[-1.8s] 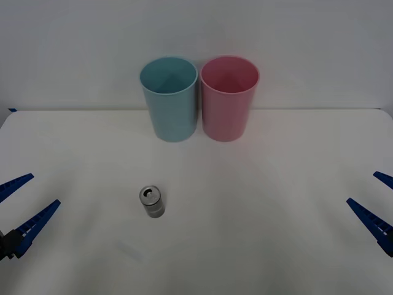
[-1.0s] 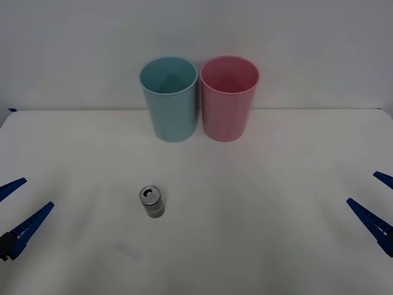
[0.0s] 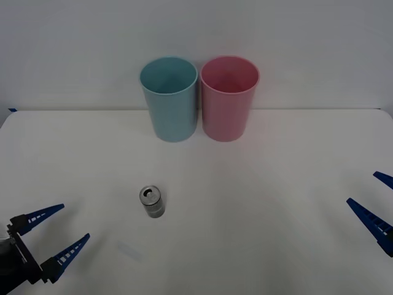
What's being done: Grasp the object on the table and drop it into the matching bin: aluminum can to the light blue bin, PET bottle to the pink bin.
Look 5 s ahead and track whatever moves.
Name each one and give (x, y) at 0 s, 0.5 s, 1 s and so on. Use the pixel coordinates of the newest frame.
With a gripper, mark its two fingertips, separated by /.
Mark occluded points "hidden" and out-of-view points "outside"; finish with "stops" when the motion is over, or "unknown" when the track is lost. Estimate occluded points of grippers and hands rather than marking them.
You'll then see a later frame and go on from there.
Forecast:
aluminum can: (152, 202) (152, 202) (152, 202) (152, 202) (152, 202) (152, 202) (152, 200) (148, 195) (130, 176) (110, 146) (102, 104)
robot's left gripper: (87, 235)/(63, 207) (116, 229)/(94, 204) (141, 223)/(117, 199) (155, 219)/(130, 196) (169, 213)/(143, 190) (176, 207)/(150, 186) (166, 200)/(157, 192) (159, 193)/(157, 191) (137, 171)/(135, 170) (118, 140)/(116, 139) (113, 97)/(110, 96)

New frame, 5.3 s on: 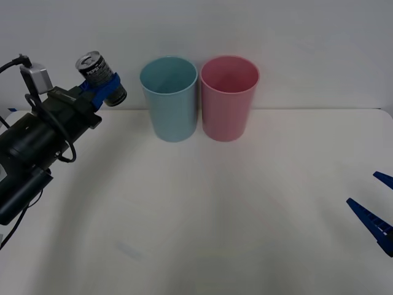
aluminum can: (101, 79) (123, 57) (144, 38) (157, 39) (161, 49) hidden hidden hidden hidden hidden hidden
robot's left gripper: (114, 72)/(112, 71) (132, 44)/(129, 44) (156, 34)/(154, 34) (167, 33)/(165, 32) (175, 35)/(155, 29) (172, 40)/(142, 31) (147, 55)/(117, 45) (112, 88)/(82, 71) (72, 129)/(42, 106) (54, 168)/(24, 142) (41, 190)/(11, 163)

